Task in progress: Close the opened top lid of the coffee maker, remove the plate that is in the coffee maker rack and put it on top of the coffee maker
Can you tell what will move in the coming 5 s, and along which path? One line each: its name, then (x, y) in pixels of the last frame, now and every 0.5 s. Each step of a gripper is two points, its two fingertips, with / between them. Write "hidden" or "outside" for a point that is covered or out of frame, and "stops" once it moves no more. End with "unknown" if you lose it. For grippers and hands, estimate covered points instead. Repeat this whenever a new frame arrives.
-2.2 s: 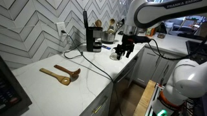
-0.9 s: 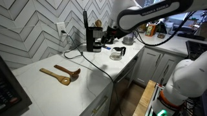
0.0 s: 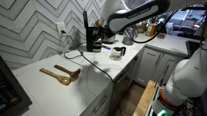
gripper: (102, 40)/(95, 43) (98, 33)/(93, 38) (91, 28)/(86, 34) (88, 24)/(82, 30) (87, 22)/(81, 29) (87, 17)/(81, 24) (89, 15)/(81, 20) (91, 15)/(83, 20) (91, 16)/(84, 20) (92, 16)/(84, 20) (95, 16)/(87, 19)

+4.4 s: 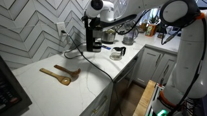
black coffee maker lid: (86, 19) (87, 20) (87, 20) (88, 20) (89, 21) (90, 22) (92, 23) (94, 28) stops
gripper: (92, 16)/(84, 20) (94, 16)/(86, 20) (98, 15)/(90, 19) (99, 17)/(91, 19) (97, 16)/(88, 18) (100, 15)/(91, 17) (104, 17)/(95, 18) (105, 21)/(96, 22) (106, 26)/(97, 26) (107, 32)/(98, 32) (109, 34)/(100, 35)

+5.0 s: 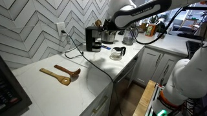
gripper: (109, 34)/(100, 35) (112, 34)/(104, 34) (119, 37)/(112, 35) (120, 37)/(112, 35) (122, 38)/(114, 36) (120, 41)/(113, 38) (115, 44)/(109, 41) (111, 45)/(105, 42) (111, 45)/(105, 42) (109, 46)/(104, 43) (106, 46)/(102, 43)

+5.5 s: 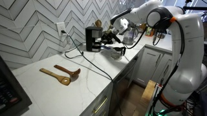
small silver plate: (97, 44) (97, 44) (97, 44) (97, 44) (97, 41) (100, 43) (104, 43) (106, 41) (107, 38) (104, 34) (99, 30)
gripper: (104, 45)/(101, 43) (102, 46)/(100, 44) (101, 45)/(101, 45) (101, 45)/(101, 45) (102, 43)/(102, 43) (106, 45)/(106, 44) (110, 44)/(110, 44) (113, 42)/(113, 42) (113, 39)/(113, 38) (110, 35)/(110, 35) (106, 31)/(106, 31)

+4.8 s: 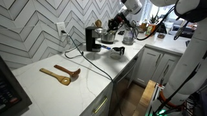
small silver plate: (101, 31) (97, 27) (95, 23) (95, 23) (95, 23) (95, 24) stops
gripper: (108, 33)/(107, 33) (104, 29)/(104, 29) (101, 25)/(101, 25) (101, 24)/(101, 24) (101, 26)/(101, 26) (100, 28)/(100, 28) (101, 28)/(99, 25) (105, 27)/(100, 20) (113, 26)/(105, 23) (114, 25)/(107, 24) (114, 20)/(107, 20)

